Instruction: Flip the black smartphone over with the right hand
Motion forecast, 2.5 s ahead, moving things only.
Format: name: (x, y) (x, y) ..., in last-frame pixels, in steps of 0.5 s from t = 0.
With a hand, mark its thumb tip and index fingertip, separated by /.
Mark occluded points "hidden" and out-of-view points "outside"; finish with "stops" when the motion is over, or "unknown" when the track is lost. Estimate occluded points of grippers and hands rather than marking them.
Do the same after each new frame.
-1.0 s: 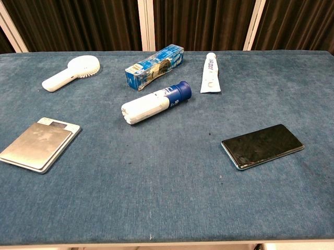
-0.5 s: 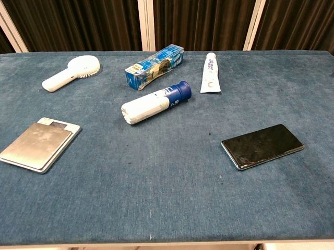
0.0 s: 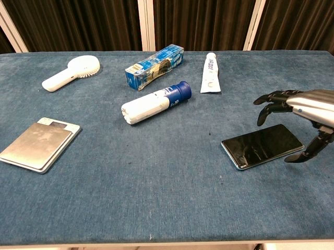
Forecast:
black smartphone with teal back: (262, 146) (262, 145) (262, 138) (258, 119) (248, 119) (248, 122)
robot hand: (285, 160)/(259, 124) (276, 162)/(253, 130) (270, 146)/(252, 132) (265, 115)/(252, 104) (258, 99)/(245, 97) outside

